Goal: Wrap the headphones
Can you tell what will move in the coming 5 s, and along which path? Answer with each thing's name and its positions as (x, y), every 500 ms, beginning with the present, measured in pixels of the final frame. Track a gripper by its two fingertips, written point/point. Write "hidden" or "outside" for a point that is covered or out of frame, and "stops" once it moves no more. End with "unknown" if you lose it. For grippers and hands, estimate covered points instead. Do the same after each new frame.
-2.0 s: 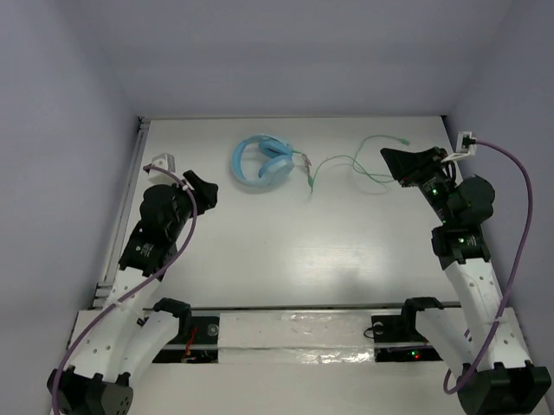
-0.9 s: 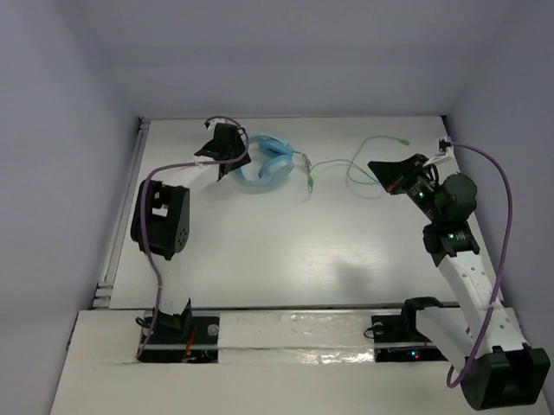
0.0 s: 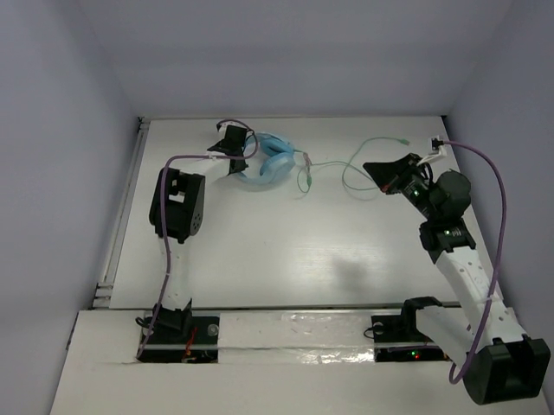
light blue headphones: (265, 159) (260, 137) (247, 113) (241, 96) (248, 87) (242, 70) (244, 61) (245, 55) (246, 56) (249, 68) (249, 63)
green headphone cable: (346, 166) (347, 169) (346, 178) (341, 180) (340, 175) (338, 178) (322, 186) (310, 191) (311, 191) stops
robot's left gripper: (234, 170)/(237, 169) (221, 136)/(225, 136) (197, 107)/(202, 106) (189, 89)/(194, 89) (194, 80)/(199, 80) (189, 66)/(194, 66) (183, 50)/(188, 49) (189, 48)/(194, 47) (193, 50)/(198, 49) (197, 63)/(202, 62) (197, 58)/(202, 57)
robot's right gripper: (364, 164)/(364, 164) (342, 172)/(351, 171) (329, 170)/(340, 166) (339, 170)/(354, 167) (350, 189)/(350, 189) (342, 191)/(349, 191) (333, 197)/(346, 197) (314, 209)/(320, 206) (291, 219)/(305, 209) (286, 197)/(300, 189) (287, 199)/(287, 199)

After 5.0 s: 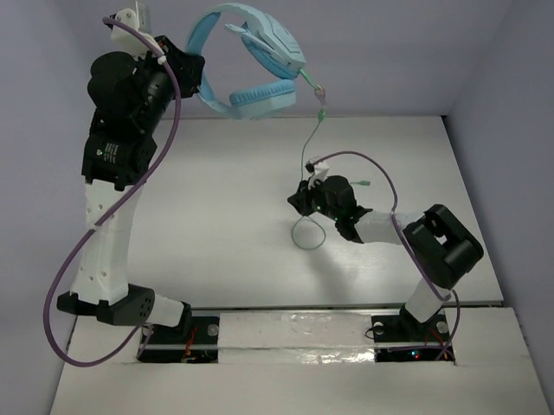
light blue headphones: (249, 62) (259, 126) (274, 176) (279, 189) (284, 198) (296, 203) (304, 205) (307, 206) (303, 211) (305, 214) (303, 189)
green headphone cable: (315, 193) (294, 228) (282, 236) (300, 220) (306, 215) (315, 209) (315, 207) (312, 211) (312, 211) (302, 223) (289, 216)
robot's left gripper: (197, 58)/(202, 57) (210, 145)/(213, 143) (238, 186)/(241, 185) (243, 188)/(246, 188) (244, 193)/(248, 193) (259, 198)/(263, 198) (269, 192)/(272, 193) (273, 193)/(276, 193) (270, 194)/(273, 195) (274, 195)/(277, 196) (269, 179)/(272, 180)
robot's right gripper: (287, 199)/(287, 199) (269, 243)/(269, 243) (254, 223)/(254, 223) (287, 181)/(287, 181) (303, 172)/(303, 172) (327, 147)/(327, 147) (317, 161)/(317, 161) (309, 164)/(309, 164) (324, 155)/(324, 155) (332, 165)/(340, 163) (344, 167)/(344, 167)

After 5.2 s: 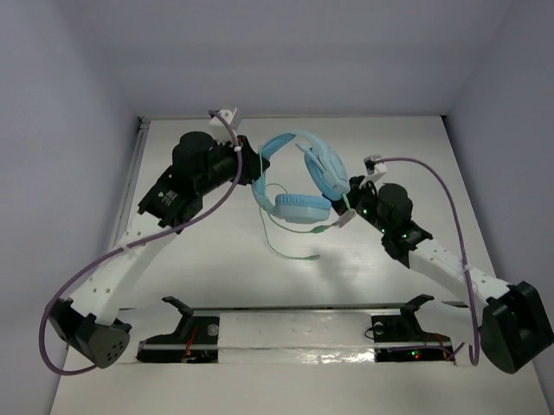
light blue headphones: (302, 177) (293, 202) (294, 197) (294, 197) (293, 198) (294, 201) (291, 211) (286, 217) (284, 213) (285, 208) (287, 203)
green headphone cable: (282, 213) (280, 220) (277, 216) (276, 216) (274, 216) (275, 219) (281, 209) (292, 197) (297, 201) (302, 205) (308, 210)
robot's left gripper: (266, 161)/(269, 162) (260, 182)/(263, 183) (262, 174)/(266, 176) (260, 176)/(263, 178) (260, 174)/(263, 175) (264, 177)/(267, 179) (260, 188)/(263, 189) (254, 194)/(257, 195) (251, 187)/(255, 189) (249, 185)/(253, 187) (254, 180)/(257, 181)
robot's right gripper: (323, 191)/(323, 191) (291, 186)/(295, 183) (285, 214)/(287, 203) (288, 199)/(295, 189) (288, 193)/(289, 190) (268, 211)/(268, 199) (263, 182)/(263, 182) (310, 127)/(310, 127) (318, 165)/(318, 165) (331, 155)/(331, 155) (322, 177)/(322, 177)

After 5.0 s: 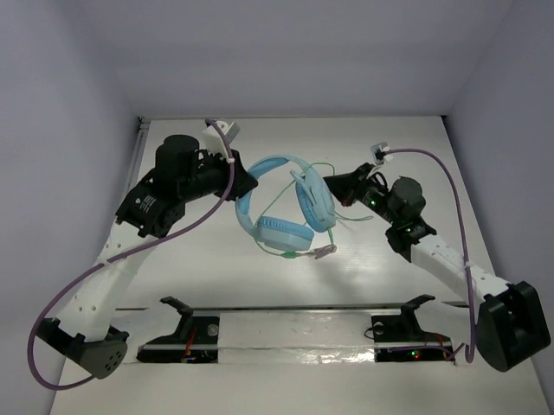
light blue headphones: (287, 203) (291, 188) (285, 164) (280, 139) (272, 121) (266, 113) (260, 115) (252, 121) (265, 158) (280, 202) (281, 209)
green headphone cable: (308, 210) (304, 198) (293, 181) (288, 167) (286, 157) (281, 149) (272, 154) (259, 163) (273, 191) (293, 221) (292, 222)
robot's left gripper: (254, 180)/(257, 181) (256, 166)/(260, 167) (248, 148)/(251, 148) (242, 128)/(245, 128) (237, 116)/(240, 115) (228, 109)/(231, 108) (221, 103)/(224, 102) (207, 127)/(210, 125) (235, 156)/(239, 155) (244, 183)/(248, 184) (252, 197)/(255, 199)
robot's right gripper: (322, 177)/(322, 177) (307, 189)/(311, 186) (298, 198)/(302, 194) (296, 204)/(303, 199) (297, 212)/(303, 209) (297, 214)/(306, 210) (291, 219)/(291, 219) (257, 244)/(257, 244) (286, 214)/(286, 214) (308, 199)/(308, 199) (321, 184)/(321, 184)

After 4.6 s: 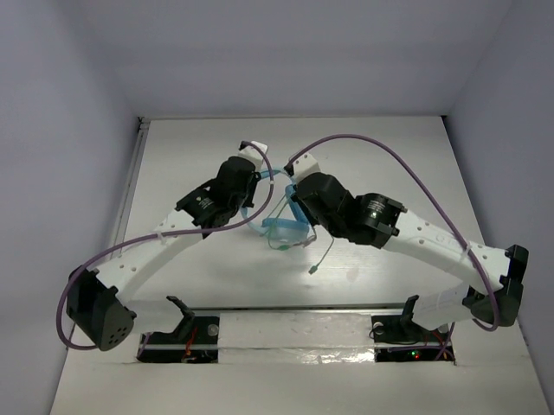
light blue headphones: (280, 205) (282, 209) (284, 213) (285, 208) (285, 195) (286, 186) (288, 177) (290, 175) (293, 176) stops
green headphone cable: (293, 225) (292, 222) (291, 219) (290, 212) (289, 200) (289, 193) (289, 188) (291, 186) (293, 186) stops
robot's left gripper: (245, 186)/(249, 188) (252, 196)/(255, 198) (252, 191)/(255, 193) (255, 176)/(258, 177) (251, 164)/(254, 166) (250, 163)/(254, 164) (248, 160)/(252, 160) (249, 177)/(252, 176) (257, 185)/(260, 184) (261, 183)/(264, 182) (254, 180)/(275, 173)
robot's right gripper: (309, 198)/(309, 198) (323, 184)/(323, 184) (322, 187)/(328, 185) (302, 189)/(309, 185) (303, 199)/(303, 199) (303, 197)/(314, 190) (296, 206)/(296, 206) (293, 216)/(293, 216) (292, 224)/(293, 226) (301, 230)/(303, 232) (315, 220)/(315, 220)

